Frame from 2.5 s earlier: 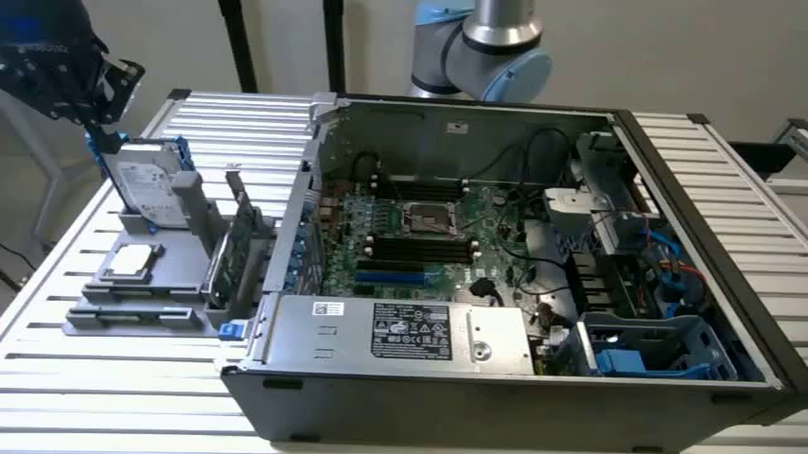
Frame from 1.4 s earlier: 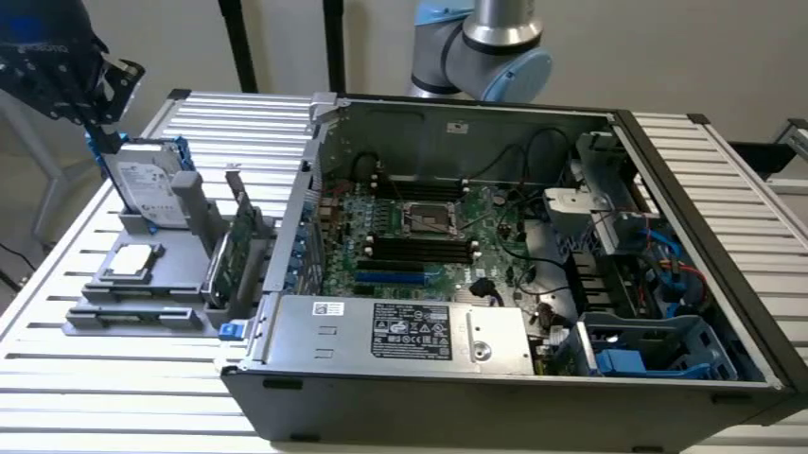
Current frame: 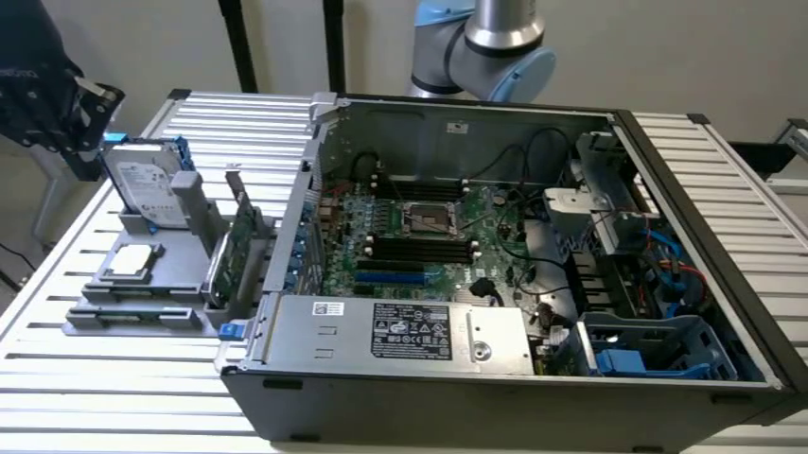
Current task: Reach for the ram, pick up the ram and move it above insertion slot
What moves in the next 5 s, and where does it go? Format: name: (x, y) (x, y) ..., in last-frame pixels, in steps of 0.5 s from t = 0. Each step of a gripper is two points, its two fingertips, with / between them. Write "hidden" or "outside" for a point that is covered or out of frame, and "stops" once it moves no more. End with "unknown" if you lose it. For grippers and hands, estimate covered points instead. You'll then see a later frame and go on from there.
gripper: (99, 172)/(98, 172) (88, 188)/(87, 188) (77, 204)/(76, 204) stops

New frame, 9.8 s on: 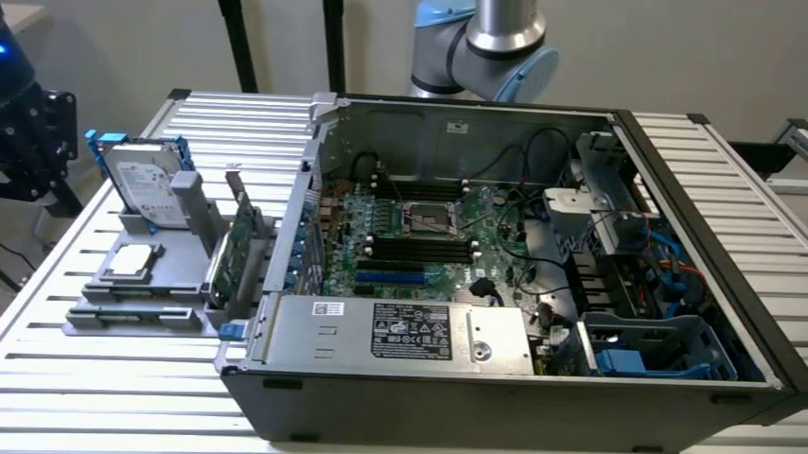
gripper: (72, 214)/(71, 214) (74, 215)/(74, 216) (76, 216)/(76, 217) (77, 215)/(75, 218) (82, 209)/(72, 227) (88, 211)/(74, 237) (93, 218)/(78, 243) (97, 224)/(83, 250) (101, 231)/(87, 256) (105, 237)/(91, 262) (108, 242)/(95, 268)

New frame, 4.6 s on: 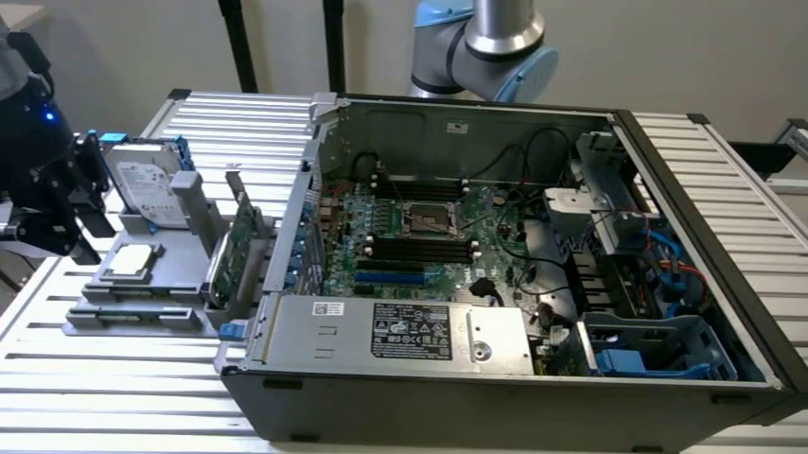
gripper: (106, 238)/(92, 263) (109, 244)/(96, 269) (112, 249)/(99, 274) (115, 255)/(102, 280) (118, 262)/(105, 287) (120, 269)/(108, 294) (122, 276)/(111, 301) (125, 282)/(114, 307) (128, 287)/(117, 312) (131, 292)/(120, 317) (134, 296)/(124, 321)

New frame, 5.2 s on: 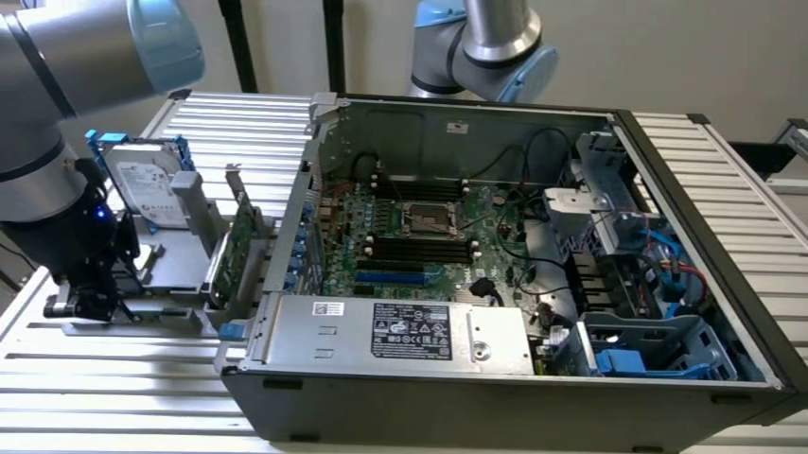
gripper: (135, 298)/(125, 323) (138, 302)/(128, 327) (140, 304)/(130, 329) (142, 305)/(132, 330) (142, 307)/(133, 331) (142, 307)/(133, 331) (140, 316)/(137, 323) stops

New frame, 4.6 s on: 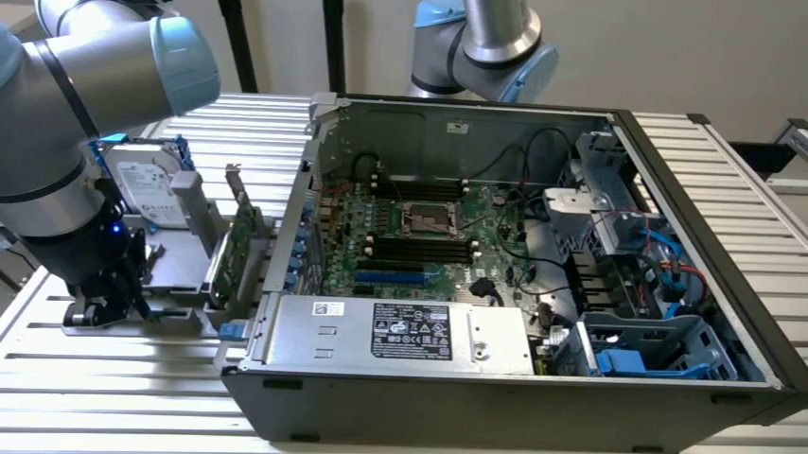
green RAM stick: (131, 317) (130, 314) (129, 311) (128, 302) (127, 292) (125, 282) (124, 271) (128, 260) (139, 244) (153, 230) (167, 216)
gripper: (140, 318)/(139, 321) (140, 318)/(139, 320) (138, 315)/(137, 318) (134, 310)/(133, 313) (127, 299)/(126, 302) (123, 287)/(121, 290) (126, 275)/(125, 278) (136, 261)/(135, 264) (151, 247)/(150, 250) (167, 232)/(166, 235) (184, 215)/(183, 218)

